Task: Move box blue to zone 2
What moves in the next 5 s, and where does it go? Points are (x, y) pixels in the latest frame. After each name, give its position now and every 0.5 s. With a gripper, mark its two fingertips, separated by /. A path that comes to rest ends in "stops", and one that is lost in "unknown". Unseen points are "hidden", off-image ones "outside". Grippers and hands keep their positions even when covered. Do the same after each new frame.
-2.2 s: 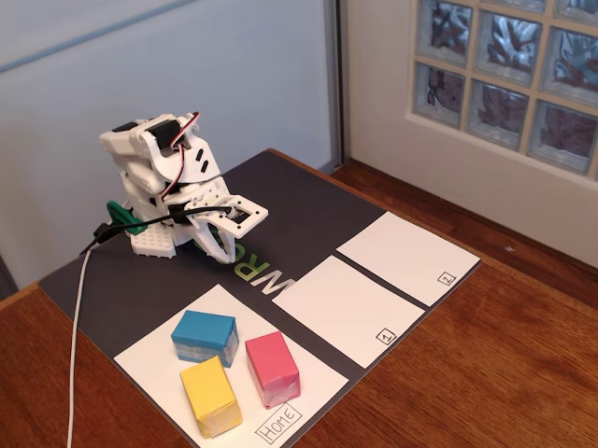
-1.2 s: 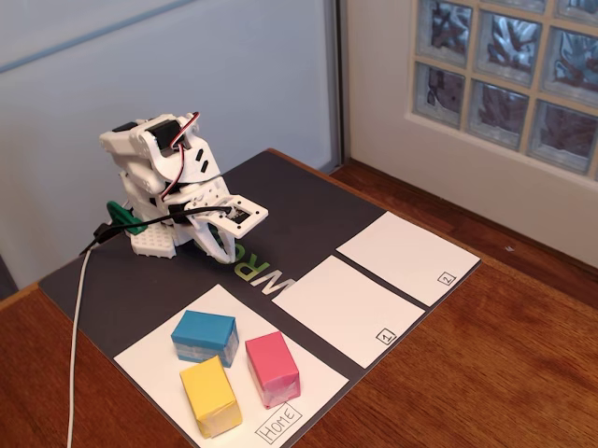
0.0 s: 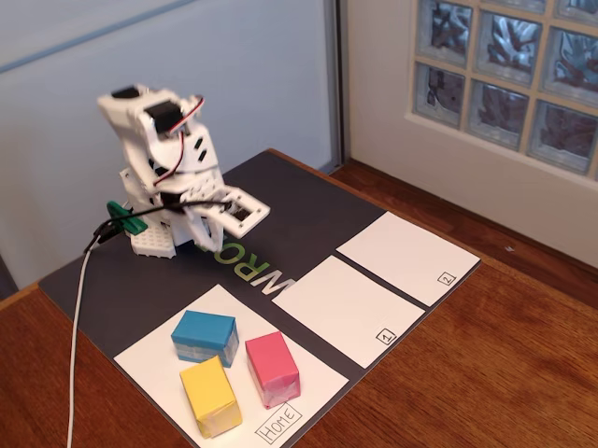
gripper: (218, 254)/(218, 254) (207, 232)/(207, 232) (178, 262)/(178, 262) (174, 294)/(174, 294) (184, 307)/(184, 307) (189, 308)/(168, 346) (193, 301)/(165, 358) (196, 302)/(170, 357) (205, 299)/(181, 352) (204, 314)/(178, 365) (207, 321)/(181, 372)

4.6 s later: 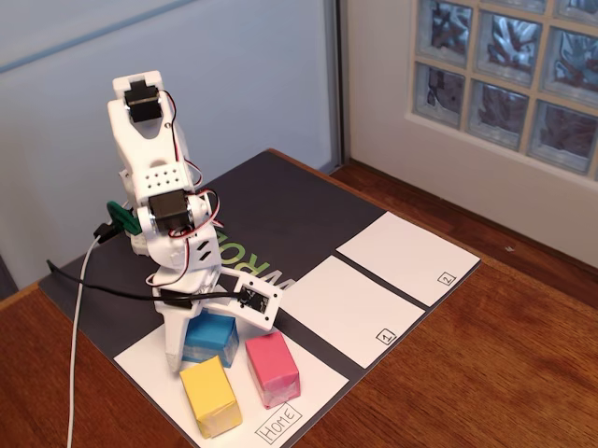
blue box: (205, 338) (206, 338) (214, 331) (209, 298) (200, 251) (229, 214) (271, 197) (295, 199) (332, 218) (366, 219) (384, 230)
gripper: (205, 318)/(178, 368) (207, 321)/(181, 371) (209, 323)/(198, 346) (206, 295)/(193, 316) (190, 254)/(175, 272) (217, 216)/(203, 233) (258, 196)/(247, 212) (278, 197)/(265, 212) (329, 216)/(314, 230) (362, 220)/(348, 235) (379, 227)/(365, 242)

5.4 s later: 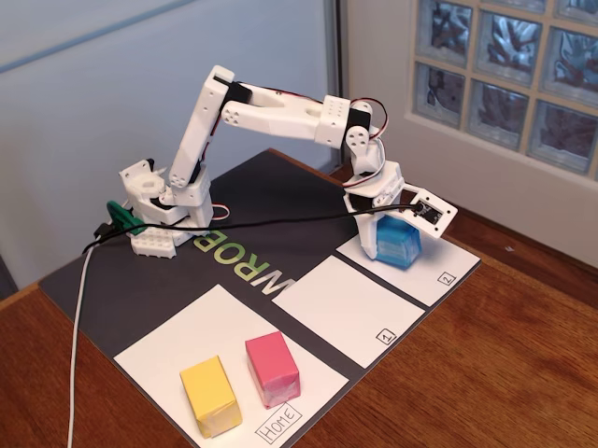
gripper: (392, 237)/(377, 252) (404, 238)/(390, 254) (389, 234)/(376, 248) (392, 241)/(378, 256) (396, 245)/(381, 260) (400, 245)/(379, 269) (405, 233)/(382, 261) (393, 205)/(372, 230) (371, 183)/(351, 206) (309, 202)/(309, 202) (253, 239)/(253, 239)

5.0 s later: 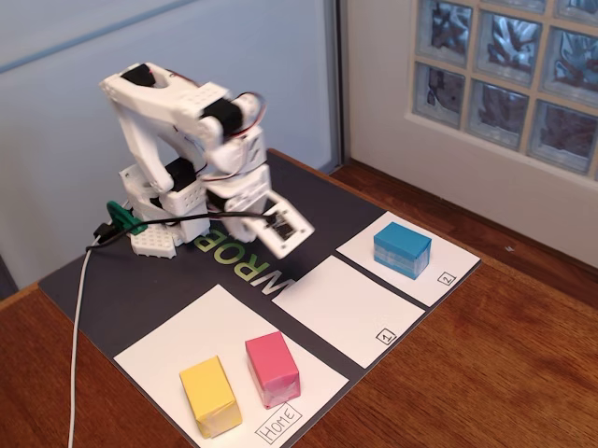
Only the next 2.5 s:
gripper: (253, 239)/(253, 239) (224, 249)/(224, 249) (222, 262)/(222, 262) (227, 265)/(226, 265) stops

